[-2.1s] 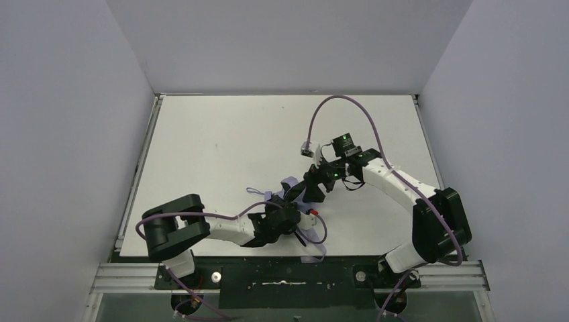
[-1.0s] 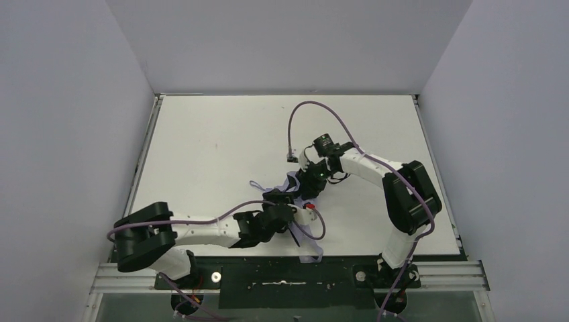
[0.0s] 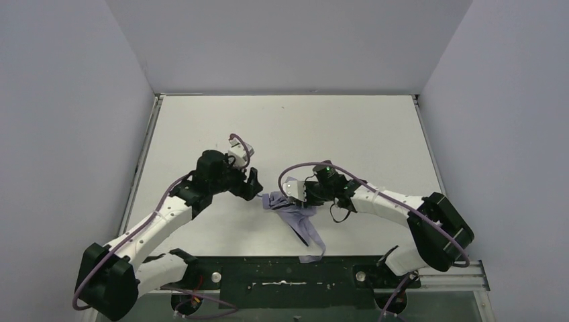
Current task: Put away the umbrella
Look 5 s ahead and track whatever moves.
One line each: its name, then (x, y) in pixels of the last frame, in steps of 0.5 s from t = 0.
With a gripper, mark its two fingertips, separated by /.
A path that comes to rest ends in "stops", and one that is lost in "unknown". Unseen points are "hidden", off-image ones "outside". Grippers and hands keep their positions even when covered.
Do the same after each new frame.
lavender folding umbrella: (293, 205) (292, 205) (291, 205) (291, 204) (292, 204) (293, 203) (291, 197) (291, 196) (289, 194) (286, 191) (285, 193)
robot's left gripper: (247, 177)/(262, 187) (269, 185)/(277, 201) (274, 191)/(282, 205) (282, 195)/(288, 207) (285, 201)/(287, 205) (286, 202)/(287, 205) (282, 195)/(285, 198) (282, 194)/(284, 196) (281, 193)/(284, 195) stops
robot's right gripper: (302, 199)/(301, 192) (302, 198)/(302, 192) (302, 198)/(302, 193) (302, 198)/(302, 192) (302, 197)/(301, 192) (306, 189)/(315, 170) (323, 205)/(339, 200) (316, 231)/(333, 226) (325, 231)/(331, 230) (322, 240)/(324, 240) (319, 247)/(321, 246)

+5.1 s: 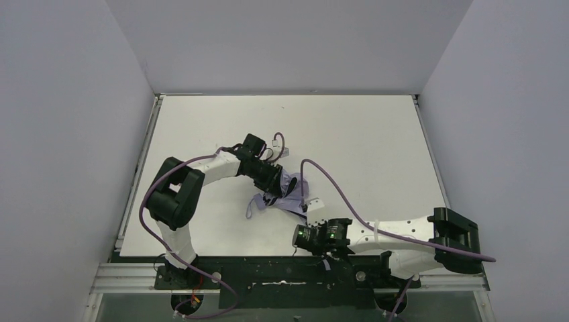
lavender folding umbrella: (284, 193) (285, 189) (284, 187) (292, 192) (299, 197) (301, 197) (307, 198) stops
robot's left gripper: (277, 193)/(280, 195) (277, 190)/(281, 193) (277, 185)/(281, 189) (282, 186)/(286, 191) (288, 193)/(290, 198) (293, 193)/(294, 198) (302, 191)/(302, 196) (309, 190)/(307, 194) (309, 190)/(307, 195) (308, 191)/(307, 195) (294, 188)/(294, 202)
robot's right gripper: (318, 245)/(320, 244) (328, 246)/(332, 244) (322, 244)/(337, 237) (341, 175)/(368, 175) (345, 138)/(366, 139) (330, 163)/(337, 149) (328, 186)/(327, 167) (327, 192)/(325, 173) (326, 198)/(323, 181) (324, 195)/(323, 187) (322, 194)/(322, 187)

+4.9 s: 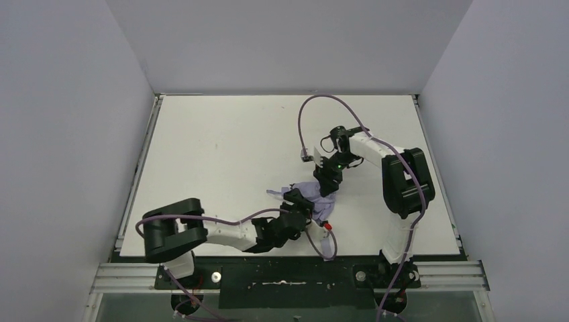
lavender folding umbrella: (312, 198) (305, 195) (299, 192) (298, 190) (298, 189) (297, 190) (297, 191) (301, 195) (308, 199) (312, 202) (313, 203)
robot's left gripper: (298, 190)/(297, 204) (250, 167)/(262, 182) (249, 172)/(260, 185) (271, 163)/(284, 179) (286, 178)/(295, 191) (291, 186)/(295, 195) (291, 191)/(293, 194) (293, 194)/(295, 198) (297, 196)/(298, 201) (304, 198)/(304, 204) (304, 201)/(304, 207)
robot's right gripper: (322, 194)/(322, 187) (314, 191)/(316, 182) (310, 190)/(311, 179) (309, 191)/(310, 181) (309, 190)/(309, 181) (309, 190)/(309, 181) (309, 194)/(309, 180) (312, 190)/(320, 169) (346, 149)/(374, 137) (341, 158)/(361, 149) (328, 191)/(333, 175)

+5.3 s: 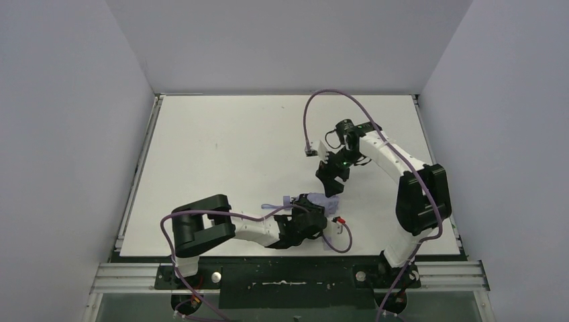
lavender folding umbrella: (314, 205) (313, 205) (312, 205) (310, 204) (299, 198) (292, 195) stops
robot's left gripper: (305, 201)/(304, 207) (305, 202)/(304, 207) (304, 202)/(304, 207) (286, 194)/(289, 213) (241, 168)/(258, 185) (252, 174)/(269, 191) (275, 175)/(288, 189) (282, 189)/(292, 202) (286, 197)/(292, 207) stops
robot's right gripper: (327, 196)/(329, 180) (325, 203)/(326, 189) (324, 203)/(325, 199) (322, 204)/(324, 199) (308, 194)/(309, 187) (305, 198)/(306, 191) (306, 203)/(306, 198) (306, 204)/(306, 199) (306, 203)/(306, 199) (306, 204)/(307, 200) (311, 205)/(315, 187)

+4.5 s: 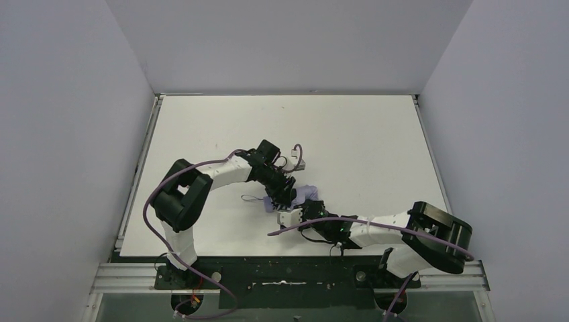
robot's right gripper: (306, 204)/(307, 200) (311, 204)/(316, 186) (325, 188)/(345, 182) (327, 202)/(344, 208) (319, 205)/(331, 212) (318, 206)/(329, 212) (308, 201)/(318, 206) (307, 201)/(315, 206) (303, 201)/(311, 205) (309, 204)/(314, 207) (312, 205)/(316, 208)

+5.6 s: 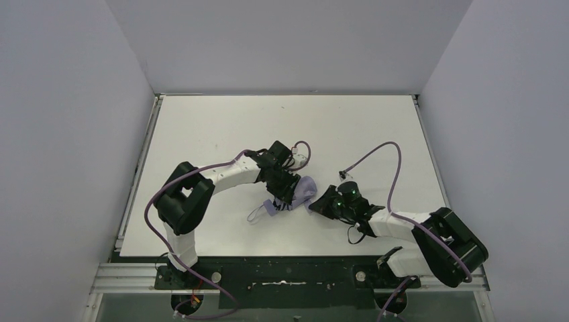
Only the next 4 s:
robot's right gripper: (309, 207)/(311, 208) (306, 208)/(308, 209) (299, 203)/(301, 203) (298, 196)/(299, 197) (295, 188)/(296, 189) (294, 183)/(296, 184) (291, 179)/(292, 181) (289, 177)/(291, 179) (291, 165)/(292, 168)

